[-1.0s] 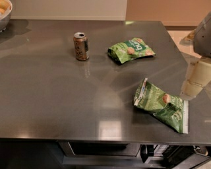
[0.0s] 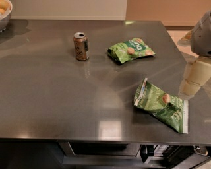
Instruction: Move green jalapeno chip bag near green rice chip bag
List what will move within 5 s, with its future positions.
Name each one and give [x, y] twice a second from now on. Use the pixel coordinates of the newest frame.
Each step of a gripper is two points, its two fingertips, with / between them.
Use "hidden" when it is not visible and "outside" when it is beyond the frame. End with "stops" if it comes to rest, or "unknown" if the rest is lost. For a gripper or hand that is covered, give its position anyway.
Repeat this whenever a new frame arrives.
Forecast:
green jalapeno chip bag: [162, 105] [162, 105] [162, 105] [162, 105] [162, 105] [161, 102] [160, 92] [156, 77] [154, 62] [152, 57] [151, 52]
robot gripper: [183, 98]/[178, 43] [180, 109]/[175, 55] [176, 119]/[172, 67] [173, 125]/[169, 77] [169, 122]/[167, 83] [167, 109]/[168, 91] [165, 96]/[167, 88] [162, 80]/[164, 74] [159, 65]/[160, 59] [158, 60]/[159, 55] [156, 55]/[158, 50]

